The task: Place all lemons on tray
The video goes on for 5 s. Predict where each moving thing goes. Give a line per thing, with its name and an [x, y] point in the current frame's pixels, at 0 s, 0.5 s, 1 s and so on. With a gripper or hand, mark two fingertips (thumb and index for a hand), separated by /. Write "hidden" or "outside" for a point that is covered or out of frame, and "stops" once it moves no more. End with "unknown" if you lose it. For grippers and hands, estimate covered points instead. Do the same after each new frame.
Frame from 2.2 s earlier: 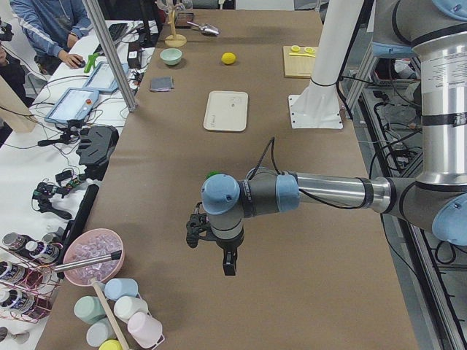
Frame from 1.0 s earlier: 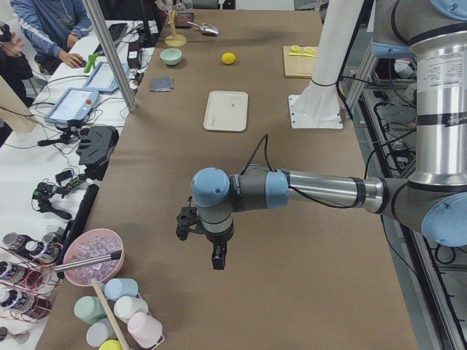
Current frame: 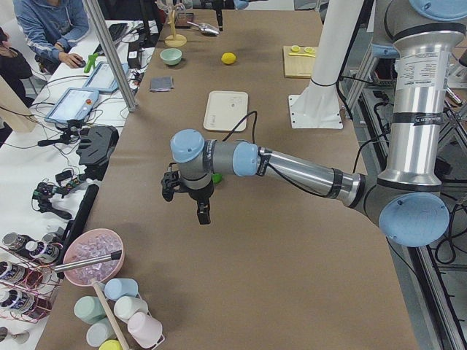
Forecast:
yellow lemon: [228, 58] [228, 58] [228, 58] [228, 58] [228, 58] [228, 58] [227, 60] [226, 61] [226, 65] [229, 77] [227, 83]
green lime: [214, 177] [214, 177] [214, 177] [214, 177] [214, 177] [214, 177] [214, 178] [213, 178] [213, 178] [212, 172] [208, 156]
robot's left gripper: [207, 223]/[208, 199] [205, 185]/[204, 166] [208, 159]/[206, 142] [215, 157]/[214, 141] [216, 174]/[216, 158] [217, 180]/[217, 164] [219, 182]/[218, 167] [220, 183]/[219, 170] [219, 181]/[219, 174] [219, 176]/[219, 170] [215, 164]/[215, 158]
robot's right gripper: [222, 31]/[221, 24] [221, 43]/[219, 36] [223, 52]/[221, 45] [227, 57]/[224, 50] [229, 60]/[226, 53] [230, 62]/[227, 56] [229, 61]/[226, 56] [226, 58]/[222, 54] [229, 68]/[223, 65] [233, 81]/[225, 79] [229, 89]/[220, 87]

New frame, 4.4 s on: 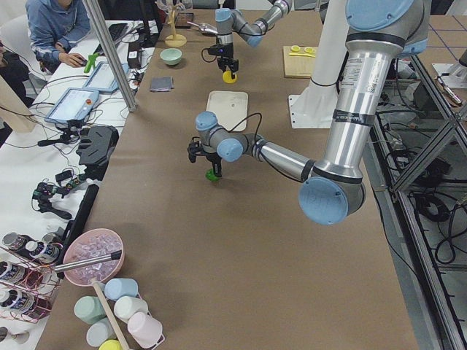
yellow lemon: [229, 77] [227, 83] [226, 89] [224, 95] stops
green lime: [212, 174] [208, 158] [204, 142] [199, 126] [209, 112] [219, 99] [220, 105] [220, 112] [221, 115] [222, 117] hidden
robot's left gripper: [220, 177]/[219, 170] [216, 167]/[215, 160] [210, 146]/[210, 139] [207, 124]/[207, 118] [217, 105]/[215, 100] [227, 101]/[225, 96] [227, 108]/[225, 104] [226, 114]/[225, 110] [226, 115]/[224, 109] [218, 118]/[214, 107] [208, 140]/[207, 126]
robot's right gripper: [233, 79]/[226, 78] [229, 88]/[220, 86] [229, 93]/[220, 91] [221, 80]/[209, 78] [212, 60]/[203, 57] [225, 44]/[219, 39] [230, 28]/[226, 22] [232, 14]/[231, 8] [234, 8]/[235, 2] [233, 1]/outside [233, 1]/outside

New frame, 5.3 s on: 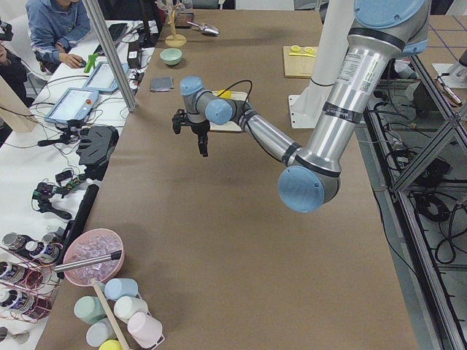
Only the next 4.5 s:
seated person's right hand: [59, 45]/[56, 48] [59, 45]/[56, 48] [59, 45]/[56, 48] [59, 45]/[56, 48] [59, 45]/[56, 48] [59, 45]/[56, 48] [60, 46]/[57, 49] [61, 45]/[58, 48] [78, 32]/[79, 36] [88, 24]/[92, 28]
robot's left gripper: [206, 156]/[206, 141] [205, 191]/[208, 174] [218, 230]/[220, 208] [232, 263]/[232, 237] [243, 294]/[240, 264] [239, 292]/[235, 263] [233, 278]/[230, 251] [230, 271]/[227, 243] [227, 268]/[224, 241] [226, 268]/[223, 240]

